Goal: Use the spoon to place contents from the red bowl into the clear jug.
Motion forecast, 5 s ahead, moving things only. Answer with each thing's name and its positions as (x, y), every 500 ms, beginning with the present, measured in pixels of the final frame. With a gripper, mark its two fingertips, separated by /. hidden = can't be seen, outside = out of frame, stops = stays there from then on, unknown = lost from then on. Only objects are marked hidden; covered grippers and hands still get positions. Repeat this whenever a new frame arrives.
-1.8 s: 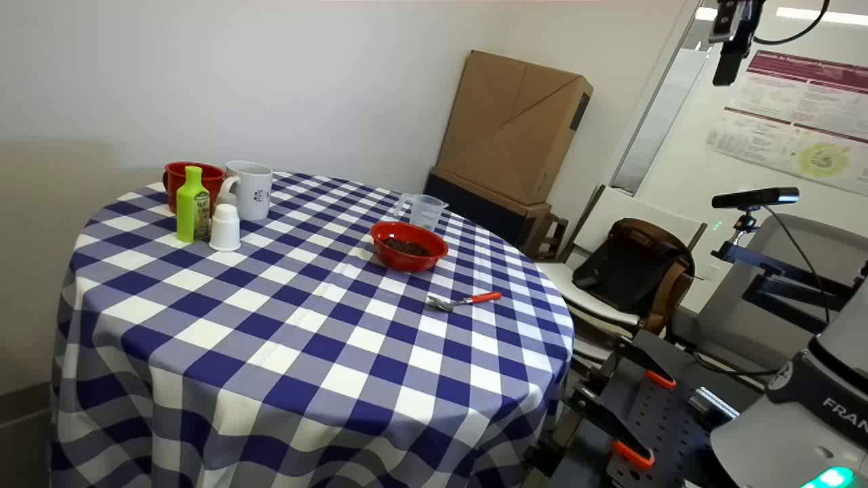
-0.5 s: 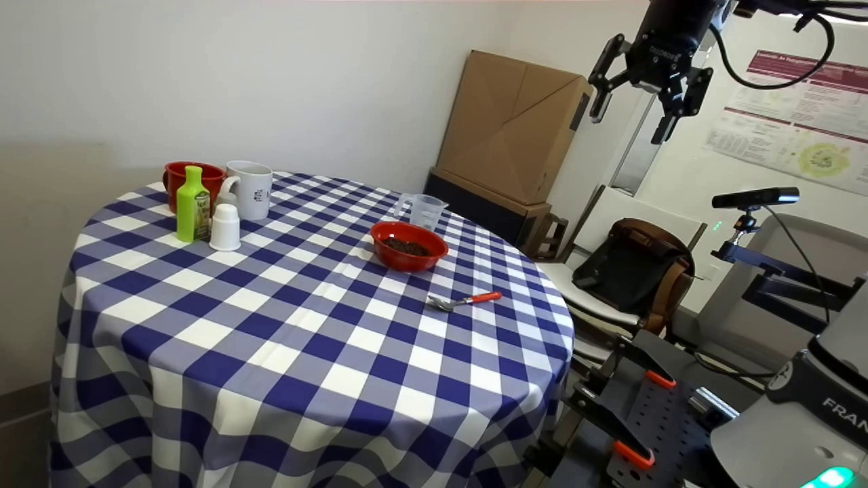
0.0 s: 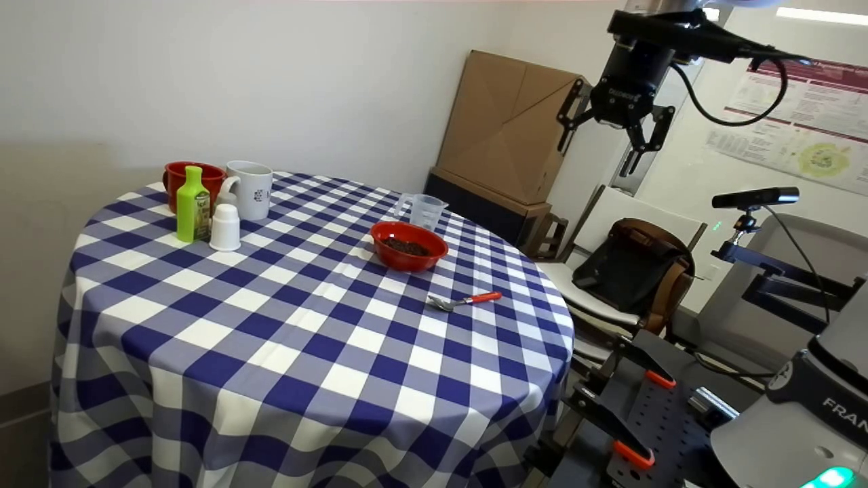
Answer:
metal spoon with red handle: (464, 301) (464, 301) (464, 301) (464, 301) (464, 301) (464, 301) (464, 301) (466, 302) (469, 291) (476, 254) (479, 219)
gripper: (618, 176)/(562, 158) (589, 207)/(540, 189) (575, 242)/(531, 226) (540, 258)/(499, 241) (520, 275)/(481, 258) (516, 293)/(478, 276) (503, 305)/(477, 292) (489, 295)/(481, 291) (488, 289)/(481, 286) (487, 249)/(480, 245) (497, 207)/(489, 203)

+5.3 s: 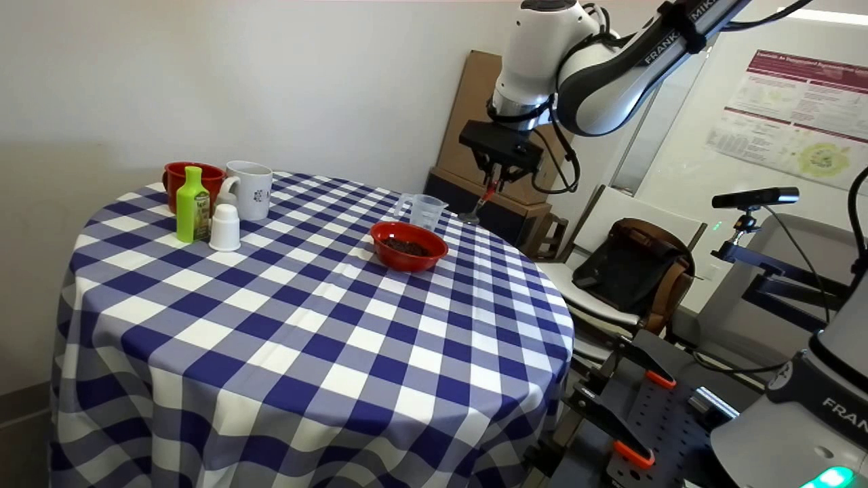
metal spoon with red handle: (479, 205) (462, 199) (437, 215) (420, 221) (419, 225) (419, 230) (423, 235) (427, 241) (430, 241) (429, 234) (430, 232)
gripper: (494, 189)/(487, 186) (480, 169)/(472, 166) (459, 179)/(451, 176) (442, 181)/(435, 178) (442, 181)/(435, 178) (430, 192)/(422, 189) (428, 206)/(421, 203) (443, 220)/(435, 217) (447, 219)/(440, 216) (446, 207)/(439, 204) (447, 207)/(441, 205)

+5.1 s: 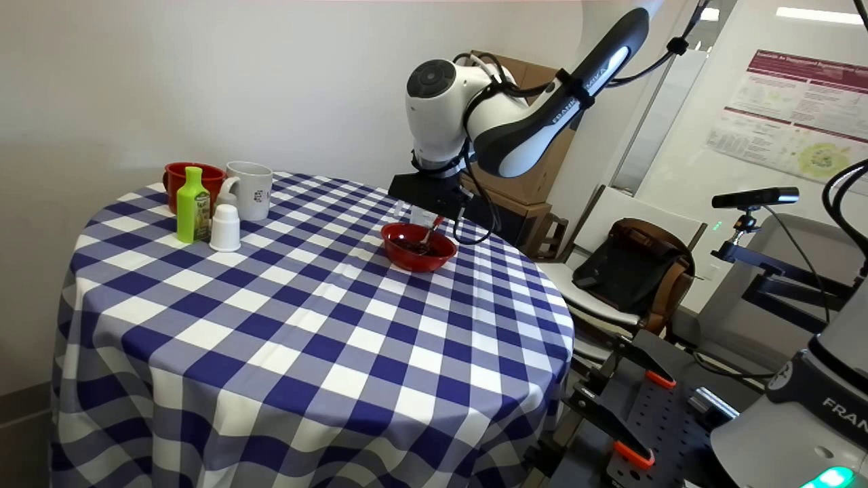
metal spoon with red handle: (430, 232) (438, 233) (438, 232) (438, 222) (443, 209) (446, 196) (449, 184) (451, 172) (455, 167) (459, 165) (449, 171)
gripper: (448, 209)/(441, 206) (457, 213)/(451, 210) (459, 214)/(453, 211) (461, 207)/(454, 204) (466, 196)/(459, 193) (472, 181)/(466, 178) (478, 169)/(471, 166) (476, 163)/(470, 160) (475, 154)/(469, 152) (481, 155)/(475, 153) (470, 162)/(465, 161)

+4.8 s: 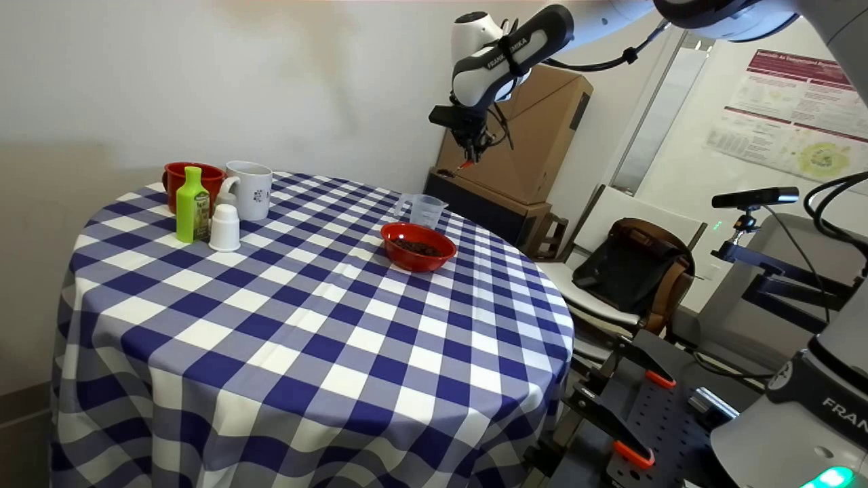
metal spoon with red handle: (454, 169) (441, 174) (437, 175) (437, 177) (437, 178) (439, 178) (441, 178) stops
gripper: (476, 160)/(471, 158) (461, 164)/(456, 162) stops

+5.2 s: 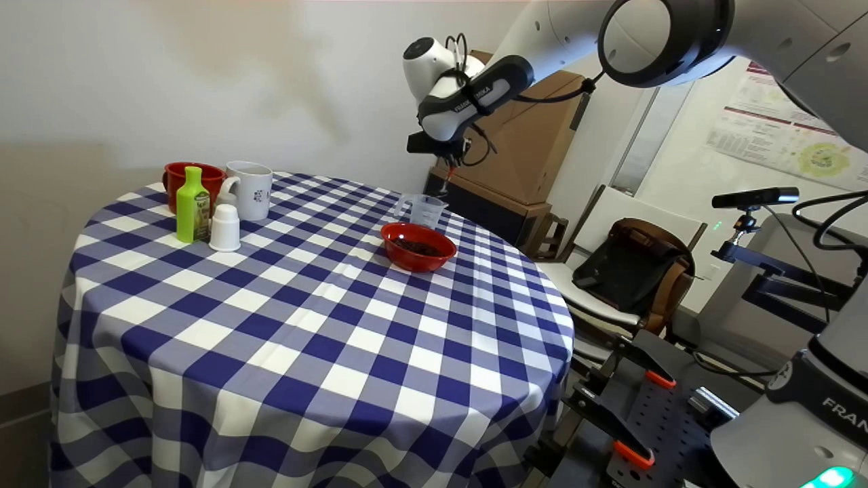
metal spoon with red handle: (446, 182) (447, 182) (450, 182) (453, 182) (455, 181) (455, 181) (455, 180) (454, 177) (450, 163) (441, 142) (439, 128)
gripper: (458, 163)/(452, 163) (457, 164)/(451, 164) (457, 162)/(451, 163) (463, 164)/(457, 165) (464, 160)/(458, 162) (465, 160)/(459, 162) (464, 163)/(458, 164) (464, 161)/(458, 163) (463, 154)/(456, 155) (449, 129)/(443, 129) (448, 121)/(441, 120)

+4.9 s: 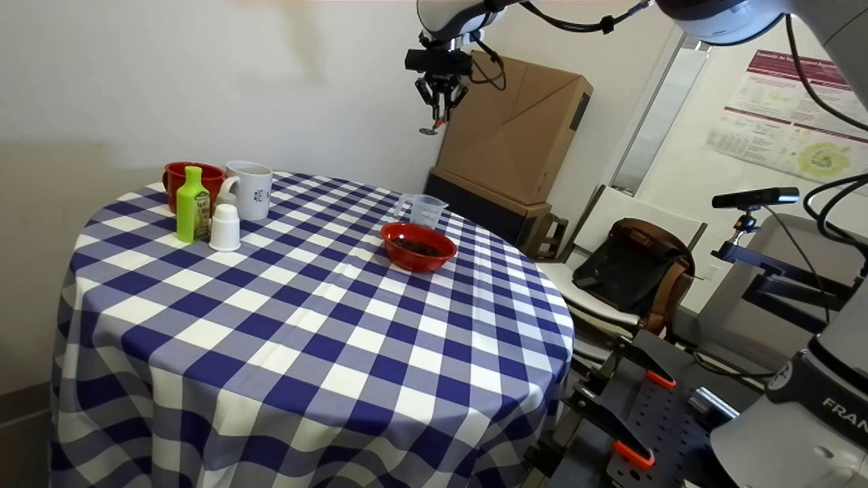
metal spoon with red handle: (434, 126) (452, 133) (475, 152) (515, 215) (567, 290) (590, 298) (570, 287) (546, 275) (523, 273) (507, 283) (499, 296)
gripper: (446, 120)/(439, 119) (463, 131)/(456, 130) (484, 151)/(476, 150) (523, 200)/(515, 199) (573, 272)/(565, 271) (598, 286)/(589, 283) (585, 275)/(577, 272) (561, 266)/(553, 263) (536, 264)/(529, 260) (521, 273)/(514, 270) (521, 281)/(503, 274)

